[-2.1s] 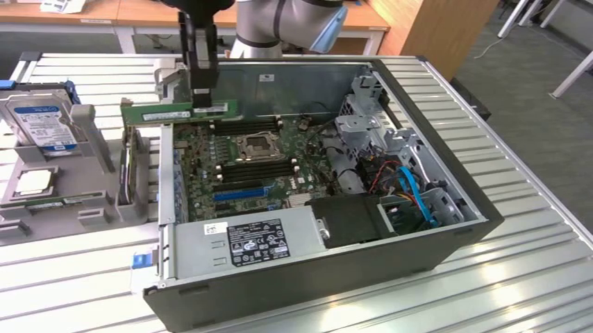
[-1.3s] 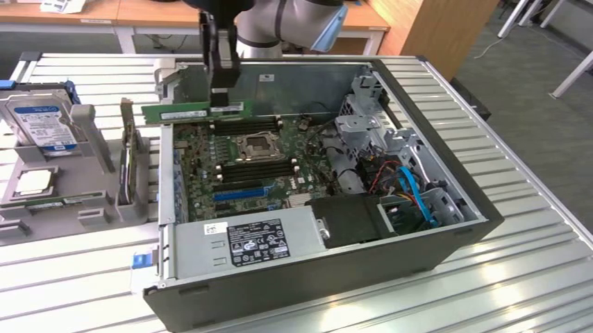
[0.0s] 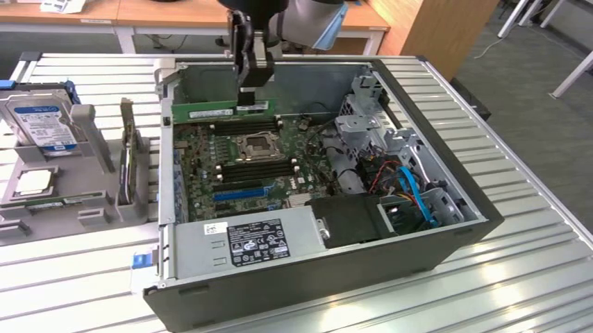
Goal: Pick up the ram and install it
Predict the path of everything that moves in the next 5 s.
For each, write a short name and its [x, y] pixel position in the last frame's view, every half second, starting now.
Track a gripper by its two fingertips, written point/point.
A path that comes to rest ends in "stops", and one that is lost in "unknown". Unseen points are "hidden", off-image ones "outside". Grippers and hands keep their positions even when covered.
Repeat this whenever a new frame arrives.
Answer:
green RAM stick: [224, 112] [234, 111] [244, 111] [254, 110] [263, 110] [267, 110] [270, 109] [270, 111] [270, 114] [269, 117] [269, 120]
robot gripper: [246, 105]/[246, 102] [256, 105]/[256, 101] [266, 105]/[266, 101] [275, 104]/[275, 101] [284, 104]/[284, 100] [289, 104]/[289, 100] [291, 104]/[291, 100] [291, 105]/[291, 101] [291, 107]/[291, 104] [290, 111]/[290, 107] [289, 114]/[289, 110]

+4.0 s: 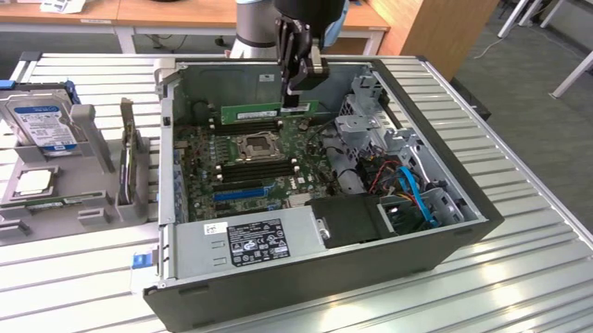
green RAM stick: [270, 114] [269, 117] [269, 120] [268, 123] [268, 125] stops
robot gripper: [291, 107]/[291, 104] [290, 111]/[290, 107] [289, 114]/[289, 110] [289, 118]/[289, 114] [288, 121]/[288, 117] stops

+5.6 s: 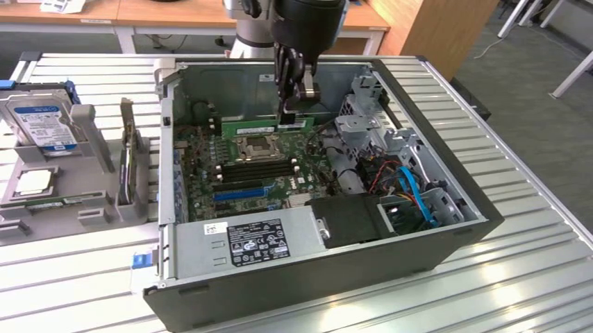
green RAM stick: [268, 129] [267, 126] [266, 123] [265, 120] [264, 117] stops
robot gripper: [287, 124]/[287, 120] [286, 122]/[286, 118] [285, 119]/[285, 115] [284, 116]/[284, 112] [282, 112]/[282, 108] stops

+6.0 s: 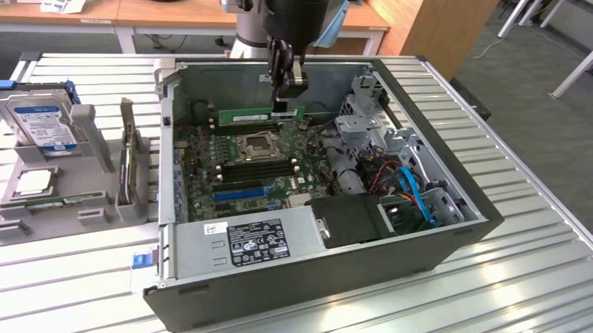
green RAM stick: [261, 117] [261, 118] [261, 120] [261, 122] [261, 124] [261, 125] [260, 127] [260, 129] [260, 131] stops
robot gripper: [280, 112]/[280, 108] [279, 114]/[279, 110] [279, 116]/[279, 112] [279, 118]/[279, 114] [279, 120]/[279, 116] [278, 121]/[278, 118] [278, 123]/[278, 120] [278, 125]/[278, 121] [277, 127]/[277, 123] stops

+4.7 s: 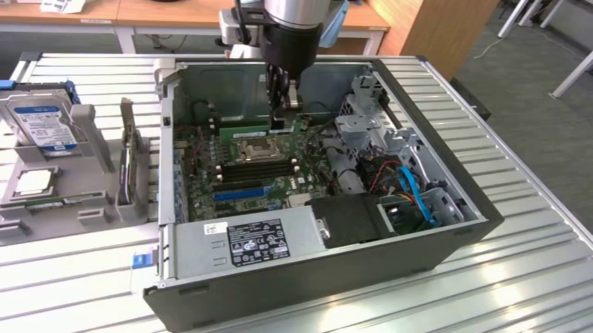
green RAM stick: [259, 133] [259, 135] [258, 136] [258, 138] [258, 139] [258, 141] [258, 142] [258, 143] [258, 145] stops
robot gripper: [277, 130]/[277, 126] [277, 131]/[277, 127] [277, 133]/[277, 129] [277, 134]/[277, 130] [276, 135]/[276, 132] [276, 137]/[276, 133] [276, 138]/[276, 134] [275, 139]/[275, 136] [275, 141]/[275, 137] stops

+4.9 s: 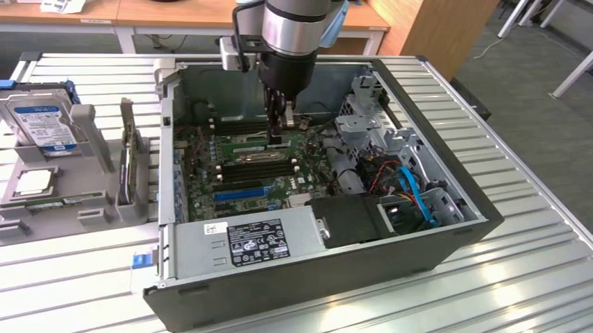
green RAM stick: [258, 148] [258, 150] [258, 151] [258, 153] [258, 154] [258, 155] [258, 157] stops
robot gripper: [275, 144]/[275, 141] [275, 146]/[275, 142] [274, 148]/[274, 144] [274, 149]/[274, 146] [274, 151]/[274, 147] [273, 153]/[273, 149] [273, 154]/[273, 151] stops

